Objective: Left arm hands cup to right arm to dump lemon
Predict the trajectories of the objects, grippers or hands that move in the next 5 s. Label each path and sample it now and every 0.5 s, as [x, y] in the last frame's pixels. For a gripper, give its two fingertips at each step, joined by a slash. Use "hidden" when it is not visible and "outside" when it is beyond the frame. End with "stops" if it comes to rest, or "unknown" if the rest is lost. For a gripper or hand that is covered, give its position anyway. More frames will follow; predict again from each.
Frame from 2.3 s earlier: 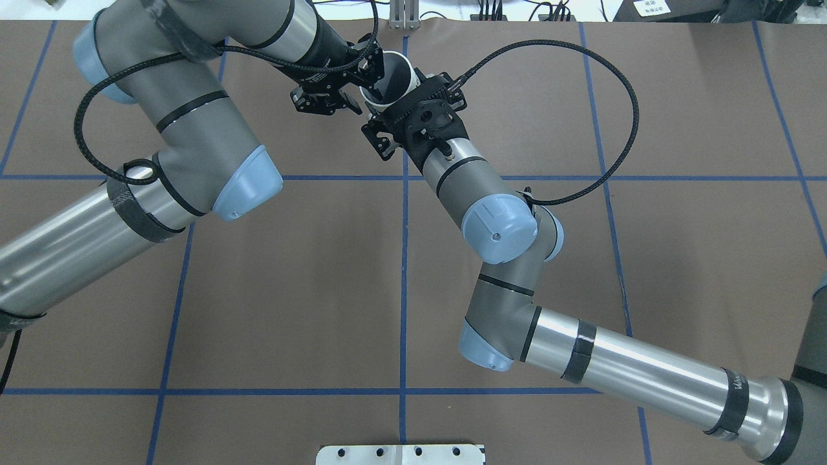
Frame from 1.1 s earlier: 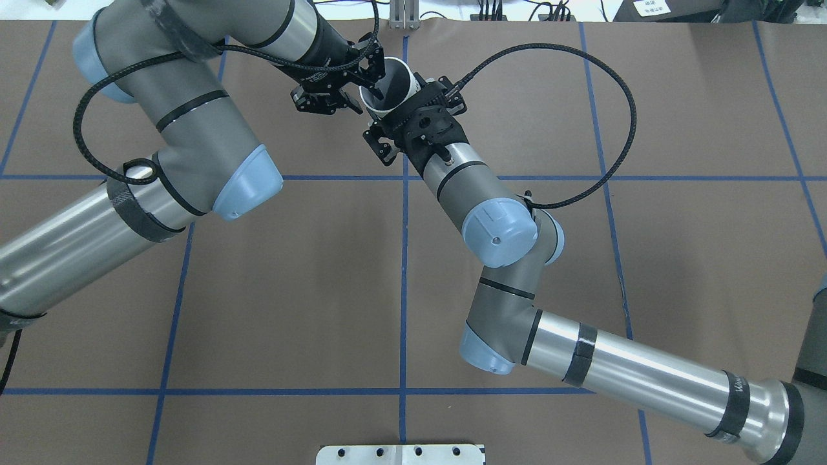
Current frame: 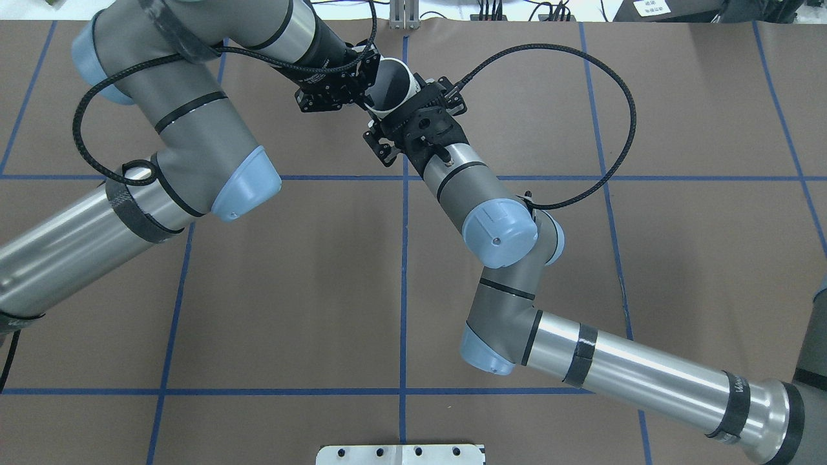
white mug: [398, 90] [398, 90] [400, 90] [400, 90] [395, 89] [385, 89] [367, 96] [339, 109] [261, 151] [165, 197] [105, 226]
robot's left gripper: [366, 104]/[368, 102] [366, 104]/[367, 102] [366, 103]/[368, 101] [366, 101]/[367, 99] [363, 99]/[364, 98] [352, 98]/[353, 97] [341, 99]/[343, 98] [309, 112]/[311, 112] [231, 151]/[233, 150] [133, 193]/[135, 193] [61, 223]/[63, 224]
robot's right gripper: [372, 109]/[414, 79] [374, 113]/[419, 80] [377, 123]/[423, 90] [379, 142]/[425, 108] [405, 150]/[452, 117] [431, 134]/[478, 110] [471, 104]/[521, 86] [556, 89]/[609, 77] [655, 89]/[705, 67] [764, 90]/[813, 69] [792, 99]/outside

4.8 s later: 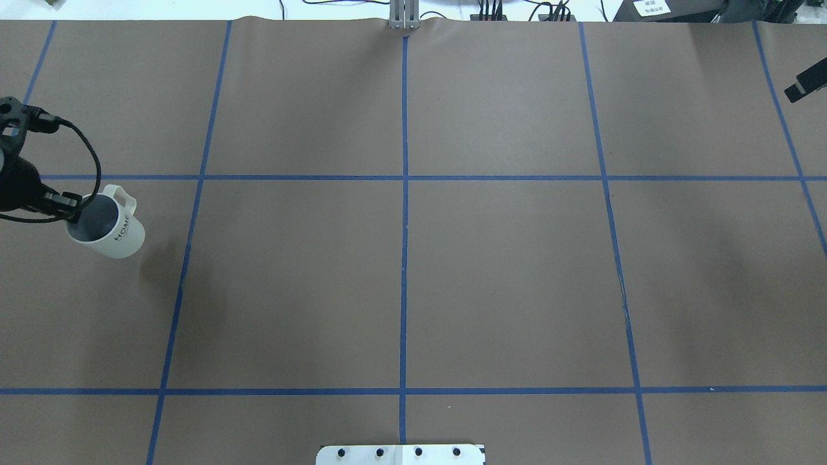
white mug: [107, 225] [100, 229] [93, 234] stops
robot's left gripper: [79, 215]/[81, 216] [57, 229]/[59, 229] [52, 224]/[70, 227] outside/[39, 199] outside outside outside outside outside outside outside
robot's right gripper: [789, 97]/outside [796, 104]/outside [798, 107]/outside [807, 110]/outside outside outside outside outside outside outside outside

